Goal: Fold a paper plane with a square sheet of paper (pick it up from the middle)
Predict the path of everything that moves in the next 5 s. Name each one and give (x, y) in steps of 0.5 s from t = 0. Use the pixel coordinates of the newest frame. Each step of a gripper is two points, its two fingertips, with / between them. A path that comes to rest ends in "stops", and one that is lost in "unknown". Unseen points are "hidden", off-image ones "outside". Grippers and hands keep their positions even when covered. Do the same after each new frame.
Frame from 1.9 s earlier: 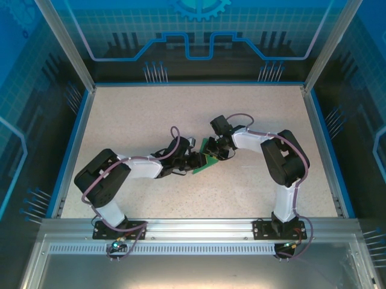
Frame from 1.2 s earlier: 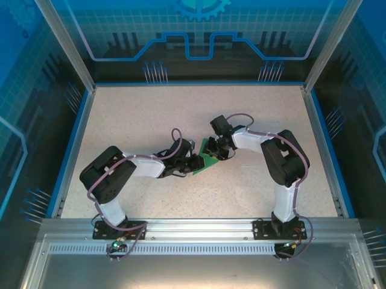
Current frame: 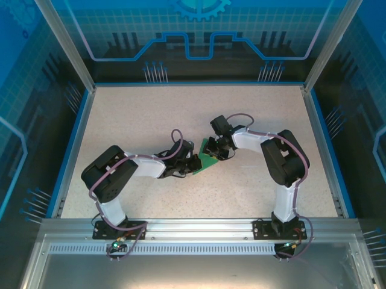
robot's right gripper: (207, 157)/(213, 160) (211, 156)/(218, 158) (208, 157)/(210, 157) (203, 158)/(204, 158) stops

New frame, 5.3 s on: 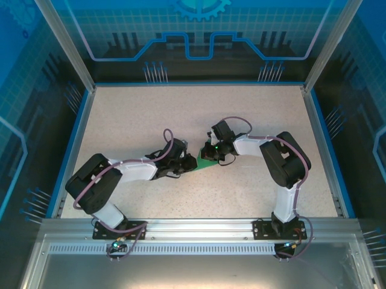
robot's right gripper: (202, 158)/(203, 158) (202, 158)/(203, 158) (203, 158)/(203, 158) (203, 158)/(203, 158) (201, 160)/(201, 160) (201, 160)/(201, 160) (211, 154)/(212, 154) (217, 144)/(217, 144) (210, 152)/(210, 152) (225, 139)/(226, 139) (212, 143)/(223, 145)

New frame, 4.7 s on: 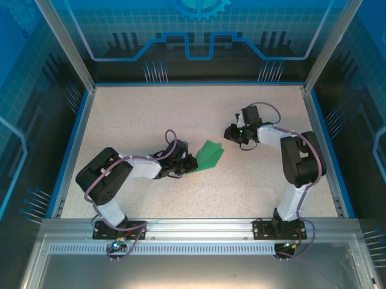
green folded paper: (208, 157) (205, 157) (203, 157) (203, 149) (201, 133) (199, 129) (200, 132) (198, 133) (189, 134) (170, 129) (176, 137)
robot's left gripper: (194, 166)/(196, 165) (187, 161)/(195, 158) (185, 162)/(193, 158) (181, 161)/(190, 155) (186, 147)/(191, 139) (190, 148)/(193, 141) (191, 146)/(193, 142) (191, 146)/(193, 144) (184, 147)/(184, 146) (165, 144)/(166, 145) (172, 149)/(174, 150)
robot's right gripper: (225, 136)/(228, 138) (209, 149)/(219, 153) (200, 156)/(206, 158) (195, 152)/(196, 152) (198, 133)/(198, 133) (196, 131)/(197, 131) (195, 132)/(195, 133) (195, 133)/(195, 134) (201, 130)/(208, 133) (217, 137)/(229, 141) (220, 139)/(232, 143)

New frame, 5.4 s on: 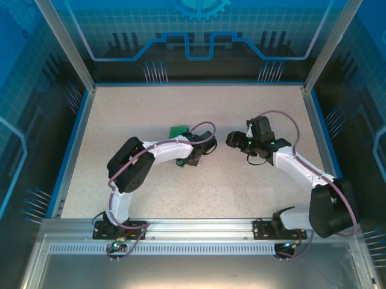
green folded paper: (180, 143) (185, 143) (185, 143) (187, 146) (189, 152) (191, 158) stops
robot's left gripper: (179, 155)/(186, 158) (177, 148)/(191, 148) (148, 155)/(161, 149) (152, 154)/(164, 147) (160, 153)/(171, 146) (178, 154)/(182, 152) (187, 149)/(189, 148) (186, 152)/(189, 151) (183, 152)/(186, 151) (184, 150)/(189, 147) (187, 150)/(191, 148)
robot's right gripper: (229, 141)/(241, 146) (208, 141)/(221, 143) (172, 151)/(180, 149) (181, 160)/(189, 158) (189, 168)/(196, 165) (193, 173)/(197, 169) (196, 168)/(200, 165) (196, 164)/(205, 160) (201, 170)/(210, 165) (202, 169)/(209, 164) (199, 168)/(209, 162)

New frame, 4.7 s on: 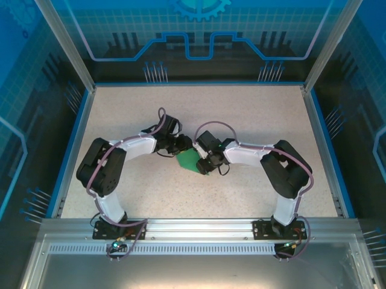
robot's left gripper: (186, 149)/(191, 147) (185, 150)/(188, 149) (184, 149)/(187, 148) (184, 149)/(187, 148) (185, 149)/(187, 148) (184, 149)/(187, 148) (184, 148)/(187, 148) (176, 137)/(183, 135) (170, 154)/(179, 147) (182, 156)/(189, 151) (186, 158)/(193, 154)
robot's right gripper: (202, 169)/(209, 164) (197, 162)/(208, 154) (193, 175)/(196, 168) (192, 176)/(195, 169) (193, 174)/(195, 164) (192, 172)/(192, 167) (192, 169)/(192, 169) (197, 171)/(197, 171) (200, 163)/(200, 163) (198, 161)/(199, 161) (202, 161)/(202, 161)

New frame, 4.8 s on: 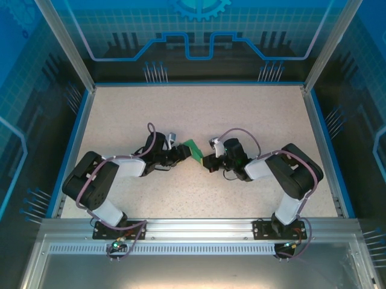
robot's left gripper: (185, 158)/(191, 154) (188, 156)/(195, 152) (191, 155)/(199, 149) (192, 155)/(201, 149) (190, 158)/(193, 155) (190, 159)/(193, 156) (190, 158)/(193, 156) (188, 158)/(193, 155) (180, 154)/(189, 147) (185, 154)/(191, 150) (187, 156)/(192, 153)

